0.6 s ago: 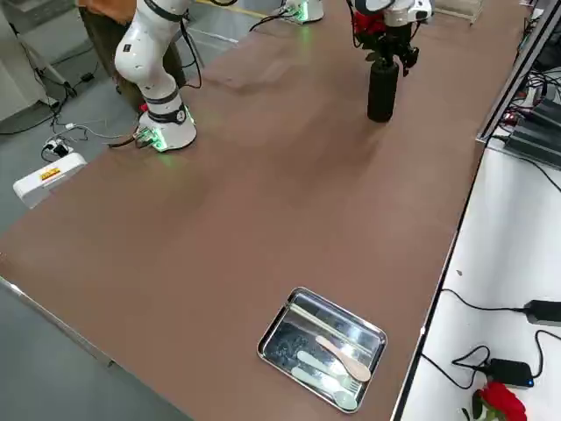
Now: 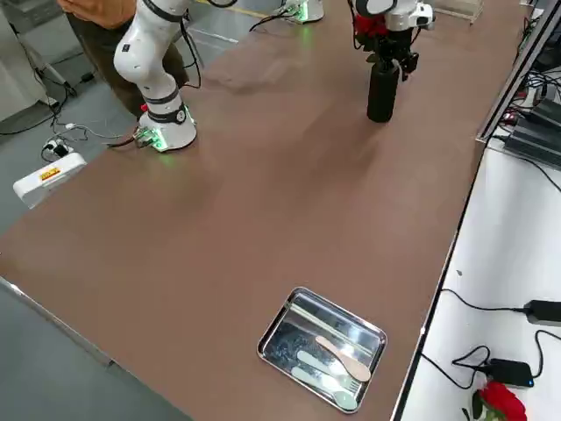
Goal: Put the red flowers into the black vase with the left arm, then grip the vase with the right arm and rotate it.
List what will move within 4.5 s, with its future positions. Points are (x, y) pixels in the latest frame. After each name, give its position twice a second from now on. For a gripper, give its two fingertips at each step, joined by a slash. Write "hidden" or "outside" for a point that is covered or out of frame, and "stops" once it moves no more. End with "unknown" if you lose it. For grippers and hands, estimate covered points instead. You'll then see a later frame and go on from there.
black robot gripper: (387, 68)/(404, 80) (387, 67)/(405, 78) (387, 65)/(405, 75) (387, 63)/(407, 73) (390, 60)/(412, 71) (388, 60)/(412, 66) (379, 62)/(404, 57) (356, 69)/(381, 54) (312, 81)/(336, 63) (286, 89)/(309, 68)

